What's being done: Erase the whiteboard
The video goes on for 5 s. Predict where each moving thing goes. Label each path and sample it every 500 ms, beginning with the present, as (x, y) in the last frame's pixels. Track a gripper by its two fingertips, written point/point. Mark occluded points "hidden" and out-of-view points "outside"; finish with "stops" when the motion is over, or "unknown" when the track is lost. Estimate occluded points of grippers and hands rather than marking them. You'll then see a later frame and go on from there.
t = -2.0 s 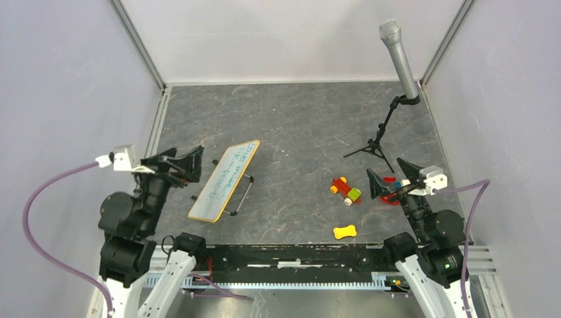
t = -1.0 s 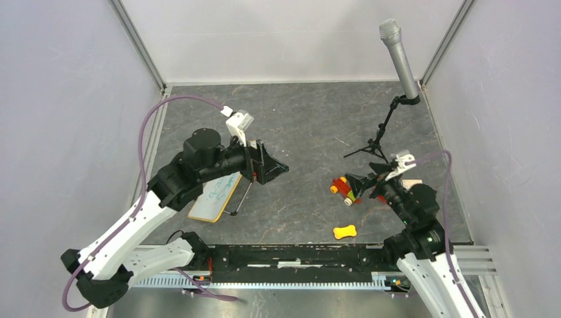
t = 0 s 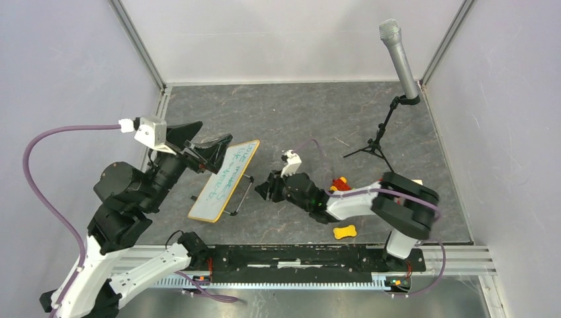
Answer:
yellow-framed whiteboard: (224, 181) (224, 181) (225, 181) (229, 177) (250, 162) (257, 159) (257, 159) (257, 159) (259, 159) (273, 158) (294, 159)
robot's left gripper: (204, 121)/(232, 133) (215, 132)/(241, 144) (207, 130)/(233, 142) (207, 130)/(233, 141) (209, 129)/(234, 140) (211, 129)/(236, 139) stops
robot's right gripper: (256, 186)/(264, 184) (236, 179)/(238, 179) (242, 180)/(244, 181) (249, 170)/(251, 170) (265, 153)/(272, 152) (280, 174)/(292, 171) (279, 184)/(285, 183) (269, 180)/(270, 180) (271, 183)/(272, 183) (290, 173)/(292, 172) (316, 170)/(329, 167)

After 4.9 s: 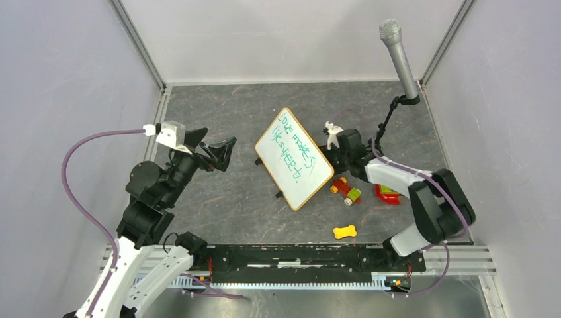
robot's left gripper: (208, 128)/(234, 136) (216, 128)/(242, 136) (219, 129)/(244, 136) (219, 130)/(244, 138) (218, 130)/(244, 138) (219, 130)/(244, 138) (221, 130)/(246, 138) (244, 138)/(266, 147) (300, 201)/(316, 220) (337, 209)/(351, 229) (341, 220)/(351, 238)
robot's right gripper: (312, 171)/(325, 168) (322, 176)/(336, 173) (342, 176)/(359, 171) (336, 194)/(351, 187) (326, 197)/(342, 188) (321, 191)/(338, 182) (318, 188)/(336, 179) (329, 184)/(352, 174) (359, 171)/(386, 165) (381, 170)/(408, 168) (383, 169)/(410, 169)

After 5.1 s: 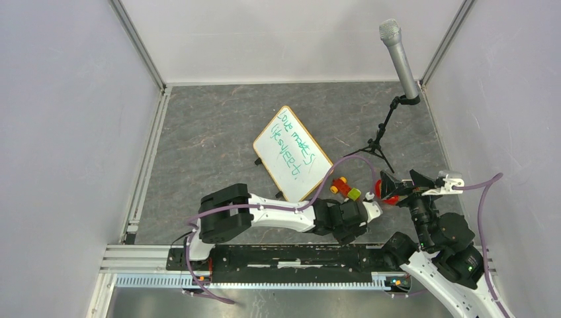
yellow bone-shaped eraser: hidden hidden hidden (301, 160) (288, 134) (287, 131) (292, 140) (294, 149) (295, 149) (298, 149) (308, 153)
robot's left gripper: (341, 221)/(350, 237) (338, 222)/(344, 232) (327, 216)/(332, 223) (302, 168)/(309, 173) (284, 121)/(292, 123) (284, 136)/(291, 139) (287, 142)/(293, 144) (290, 149)/(300, 151) (289, 147)/(298, 149) (296, 148)/(301, 150) (310, 153)/(314, 156)
robot's right gripper: (383, 169)/(410, 169) (382, 169)/(409, 169) (380, 169)/(407, 169) (335, 178)/(360, 171) (325, 169)/(349, 163) (322, 168)/(339, 161) (321, 165)/(328, 161) (321, 162)/(322, 161) stops

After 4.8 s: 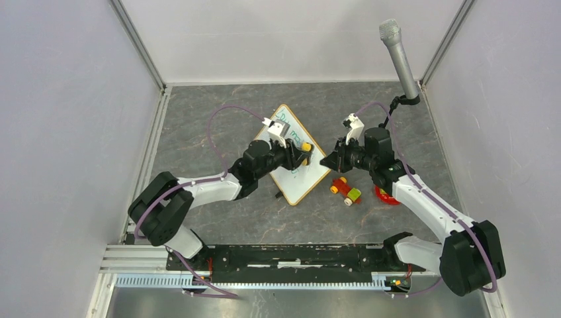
yellow bone-shaped eraser: (306, 152) (310, 154) (288, 134) (277, 126) (284, 124) (282, 116) (283, 119) (294, 125) (285, 114) (282, 111) (285, 108)
robot's left gripper: (304, 150)/(309, 153) (307, 150)/(312, 152) (286, 127)/(291, 127) (273, 125)/(279, 124) (282, 124)/(287, 124) (279, 113)/(284, 113) (281, 118)/(287, 119) (290, 123)/(296, 124) (280, 110)/(286, 110) (280, 110)/(285, 110) (284, 106)/(290, 106)

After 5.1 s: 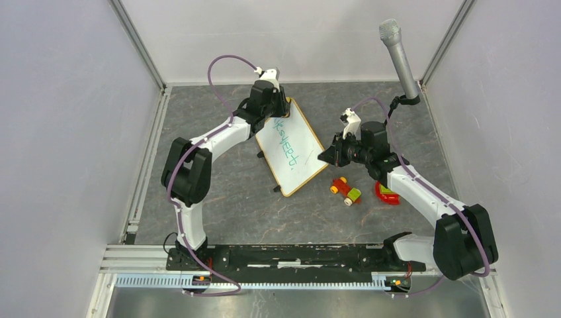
yellow bone-shaped eraser: (286, 106) (274, 114) (286, 109) (284, 107) (274, 111) (277, 112) (281, 114) (276, 111) (283, 117) (289, 126) (283, 129)
robot's left gripper: (284, 106)/(290, 106) (271, 114)/(277, 113) (282, 108)/(289, 109) (280, 106)/(286, 106) (270, 111)/(275, 111) (277, 113)/(282, 113) (280, 112)/(285, 111) (277, 111)/(281, 110) (272, 116)/(277, 115) (276, 123)/(281, 122) (274, 129)/(279, 127)

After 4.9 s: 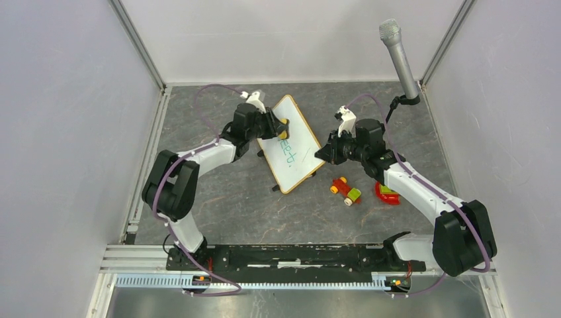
yellow-framed whiteboard: (290, 144) (291, 145) (290, 144) (289, 144) (289, 144) (287, 143) (286, 144) (284, 145) (280, 144) stops
yellow bone-shaped eraser: (283, 128) (286, 135) (287, 136) (271, 144) (300, 146) (274, 159) (296, 160) (289, 164) (268, 167) (251, 165) (239, 176)
robot's left gripper: (280, 127)/(285, 126) (271, 138)/(276, 136) (292, 135)/(297, 135) (269, 144)/(273, 141) (299, 145)/(305, 145) (272, 157)/(276, 155) (297, 155)/(303, 154) (286, 162)/(291, 160) (265, 167)/(269, 164) (249, 162)/(254, 160) (235, 177)/(240, 174)

